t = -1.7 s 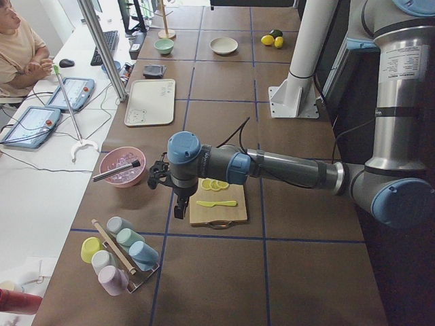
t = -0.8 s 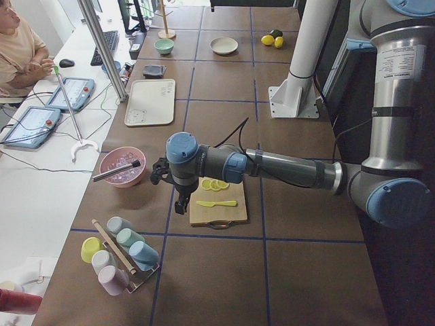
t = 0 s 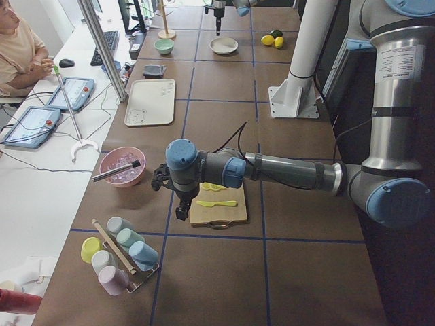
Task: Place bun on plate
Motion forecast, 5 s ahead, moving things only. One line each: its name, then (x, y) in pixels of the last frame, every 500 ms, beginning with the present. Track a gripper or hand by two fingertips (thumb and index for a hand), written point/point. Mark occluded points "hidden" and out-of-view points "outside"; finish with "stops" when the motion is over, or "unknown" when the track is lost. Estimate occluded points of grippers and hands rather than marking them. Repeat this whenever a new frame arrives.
cream round plate: (224, 46) (224, 46) (224, 46) (218, 49) (211, 54) (206, 62) (208, 81) (213, 97) stops
robot's left gripper: (186, 217)/(195, 195) (186, 217)/(195, 195) (185, 216)/(194, 195) (185, 216)/(194, 195) (184, 215)/(194, 194) (184, 215)/(193, 193) (184, 214)/(193, 192) (184, 213)/(193, 192) (181, 209)/(191, 187) stops
robot's right gripper: (218, 37)/(218, 32) (226, 42)/(226, 36) (226, 43)/(225, 40) (225, 43)/(225, 42) (214, 46)/(213, 46) (205, 60)/(205, 59) (210, 83)/(210, 82) (214, 89)/(214, 89) (210, 87)/(210, 83) (194, 59)/(194, 53) (199, 29)/(197, 24)

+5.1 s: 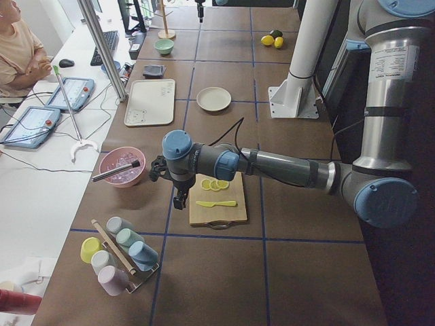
small white bun: hidden hidden hidden (210, 165) (210, 164) (209, 162) (209, 159) (211, 132) (212, 105) (215, 97) (217, 96)
robot's left gripper: (184, 207)/(192, 186) (187, 197)/(192, 177) (196, 183)/(199, 166) (205, 170)/(208, 155) (207, 172)/(210, 157) (208, 170)/(209, 163) (207, 161)/(208, 158) (201, 129)/(201, 127) (210, 105)/(210, 103) (217, 99)/(217, 97) (215, 102)/(216, 96)
robot's right gripper: (201, 25)/(200, 20) (214, 11)/(213, 6) (222, 7)/(221, 1) stops

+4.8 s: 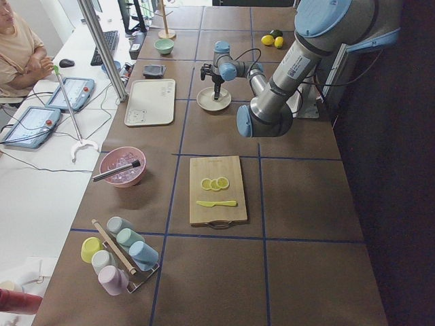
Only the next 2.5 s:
hand on the right: (31, 65)/(23, 74) (40, 61)/(37, 66) (49, 57)/(50, 57) (57, 53)/(61, 50) stops
robot's left gripper: (216, 101)/(217, 97) (212, 102)/(213, 92) (201, 109)/(203, 97) (182, 146)/(188, 131) (177, 204)/(183, 182) (190, 225)/(194, 201)

